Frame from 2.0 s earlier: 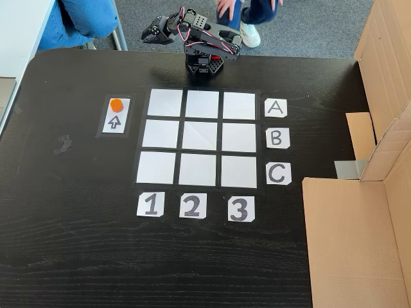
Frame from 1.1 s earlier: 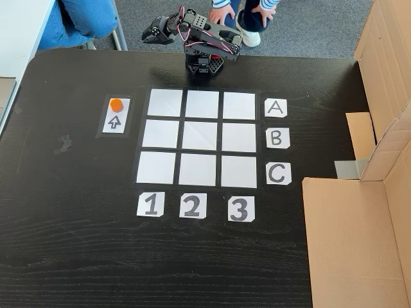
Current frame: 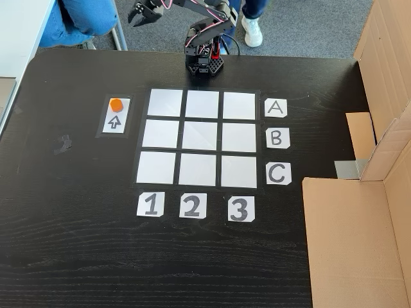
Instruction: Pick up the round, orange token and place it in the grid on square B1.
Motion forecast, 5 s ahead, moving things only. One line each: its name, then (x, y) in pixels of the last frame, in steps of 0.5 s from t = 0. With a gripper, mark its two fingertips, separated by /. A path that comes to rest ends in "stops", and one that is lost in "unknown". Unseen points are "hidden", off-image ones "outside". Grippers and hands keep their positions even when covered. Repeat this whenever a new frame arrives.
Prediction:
gripper: (132, 26)/(133, 24) (118, 25)/(119, 23) (105, 31)/(105, 29) (102, 45)/(101, 43) (99, 63)/(93, 56) (104, 78)/(86, 66) (114, 80)/(83, 70) (121, 85)/(89, 79) (125, 93)/(94, 89) (122, 96)/(92, 92) (119, 102)/(112, 101)

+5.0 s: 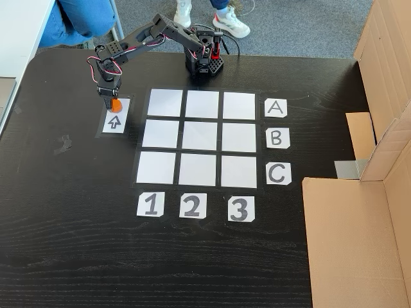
round orange token: (116, 106) (107, 95) (110, 83) (124, 90) (139, 101) (154, 112) (156, 120) (157, 125) stops
gripper: (119, 102)/(112, 101) (110, 92)/(102, 90) (113, 80)/(105, 79) (129, 86)/(121, 86) (152, 100)/(145, 101) (156, 109)/(149, 111) (158, 117)/(151, 120) (158, 122)/(152, 124) (158, 122)/(139, 129) (153, 107)/(114, 117) (120, 67)/(76, 43)

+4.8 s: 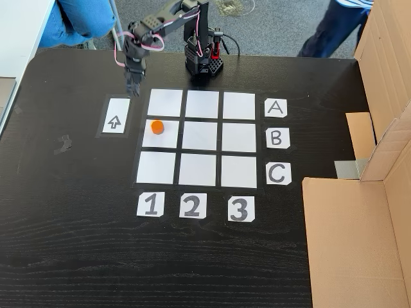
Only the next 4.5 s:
gripper: (138, 88)/(92, 84) (101, 21)/outside outside (127, 19)/(127, 19) (135, 34)/(135, 34) stops

